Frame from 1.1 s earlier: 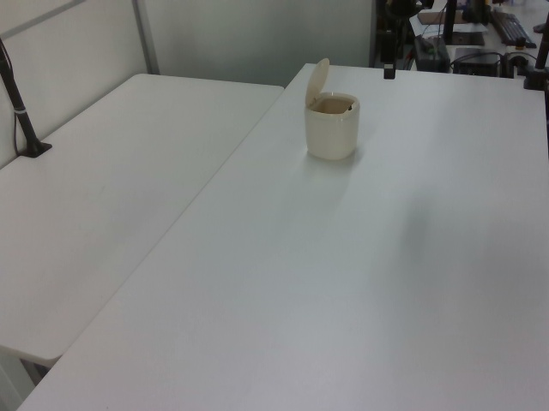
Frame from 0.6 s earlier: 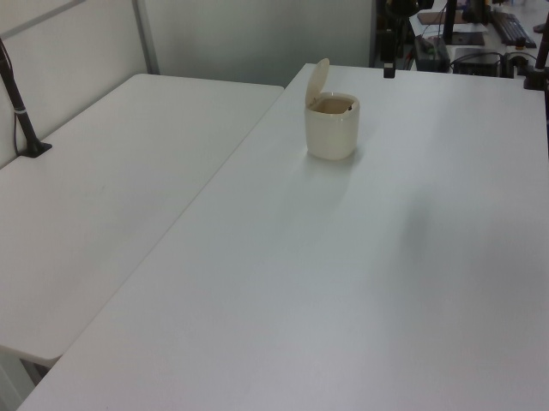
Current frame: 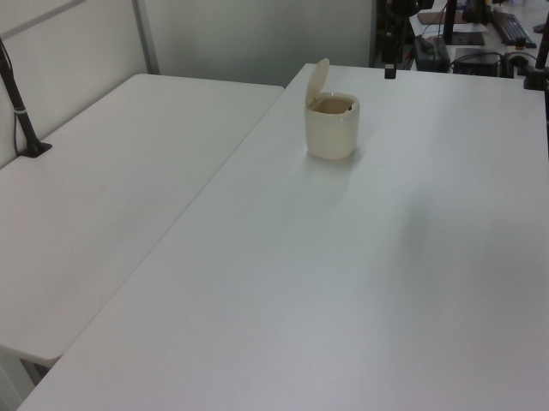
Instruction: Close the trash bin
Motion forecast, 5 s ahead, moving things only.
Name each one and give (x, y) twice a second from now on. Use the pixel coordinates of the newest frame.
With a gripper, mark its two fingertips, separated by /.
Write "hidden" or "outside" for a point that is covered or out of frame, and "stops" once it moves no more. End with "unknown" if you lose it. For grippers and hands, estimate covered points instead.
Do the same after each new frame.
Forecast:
cream trash bin lid: (317, 82) (317, 82) (317, 82) (317, 82) (317, 82) (317, 82) (317, 82) (317, 82) (321, 88) (328, 99) (331, 104)
gripper: (395, 62)/(389, 77) (392, 73)/(392, 73) (387, 71)/(386, 71) (366, 58)/(366, 58) (341, 44)/(341, 45) (319, 57)/(319, 58) (310, 43)/(310, 43) (305, 57)/(305, 57) (318, 66)/(318, 66) (337, 90)/(337, 91) (342, 100)/(341, 101)

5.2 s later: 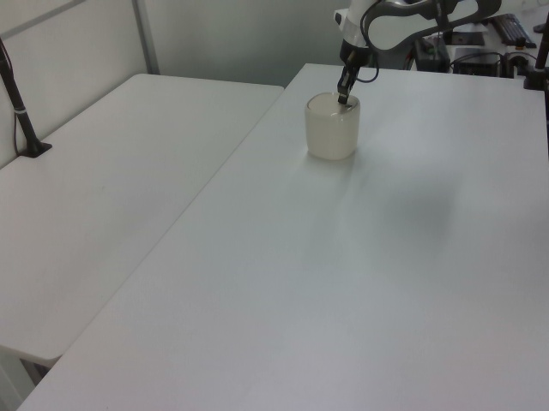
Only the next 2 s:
gripper: (342, 101)/(341, 101) (341, 101)/(341, 101) (342, 89)/(342, 89) (368, 77)/(368, 78) (387, 55)/(381, 67)

